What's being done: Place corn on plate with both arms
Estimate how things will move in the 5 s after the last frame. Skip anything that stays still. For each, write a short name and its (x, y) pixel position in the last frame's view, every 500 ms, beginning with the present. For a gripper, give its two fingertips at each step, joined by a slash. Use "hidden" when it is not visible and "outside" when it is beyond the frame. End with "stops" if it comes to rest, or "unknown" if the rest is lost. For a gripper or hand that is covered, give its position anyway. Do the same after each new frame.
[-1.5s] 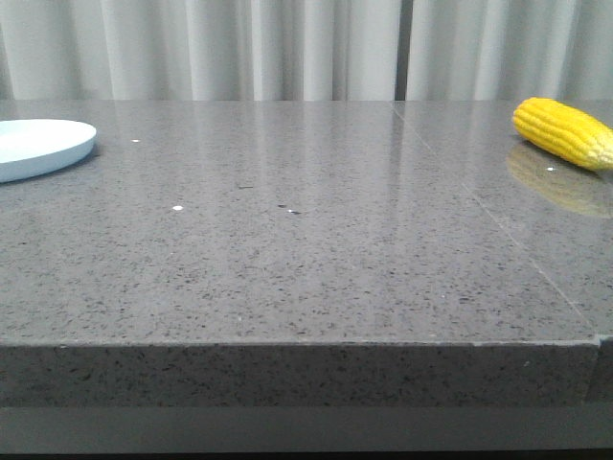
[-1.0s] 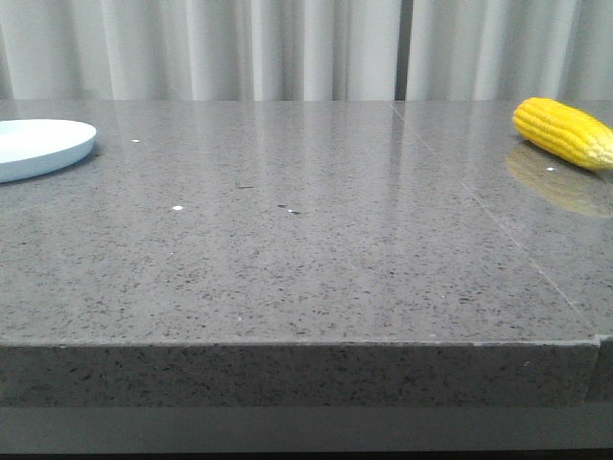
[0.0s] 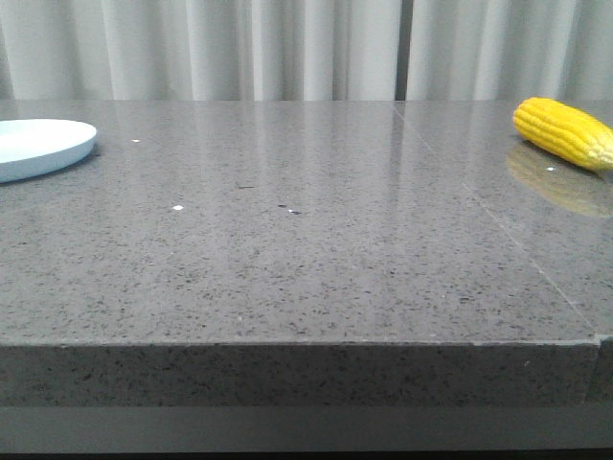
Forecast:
light blue plate: (5, 150) (5, 150) (5, 150) (5, 150) (5, 150) (5, 150) (5, 150) (5, 150) (12, 150) (26, 107) (115, 109)

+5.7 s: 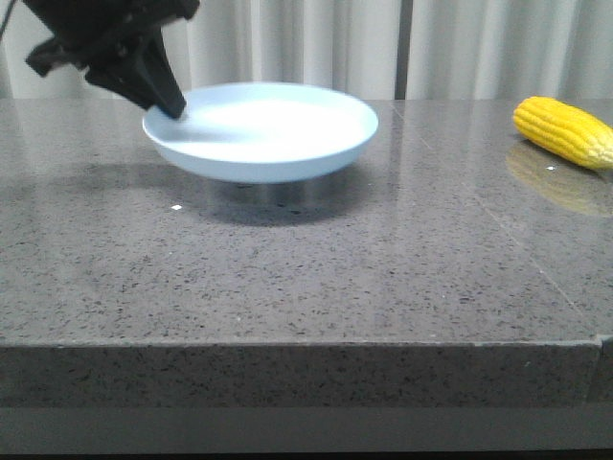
light blue plate: (261, 132) (265, 175) stops
yellow corn cob: (566, 133) (566, 133) (566, 133) (566, 133) (566, 133) (566, 133) (566, 133) (566, 133) (566, 133) (566, 133) (533, 78)
robot's left gripper: (165, 73)/(166, 72) (166, 113)/(183, 108) (124, 29)/(172, 21) outside outside outside stops
robot's right gripper: outside outside outside outside outside outside outside outside (555, 82)/outside (527, 140)/(588, 141) (537, 134)/(577, 134)

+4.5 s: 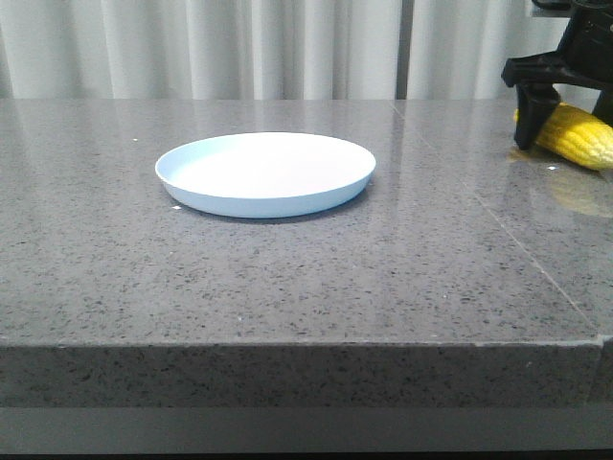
yellow corn cob: (566, 133) (532, 76) (460, 36) (320, 53) (283, 123) (278, 150) stops
robot's right gripper: (528, 141)/(586, 142) (535, 129)/(575, 130) (426, 29)/(466, 30) (287, 85)/(332, 90) (258, 133)/(307, 140) (262, 117)/(325, 123) outside outside outside outside outside

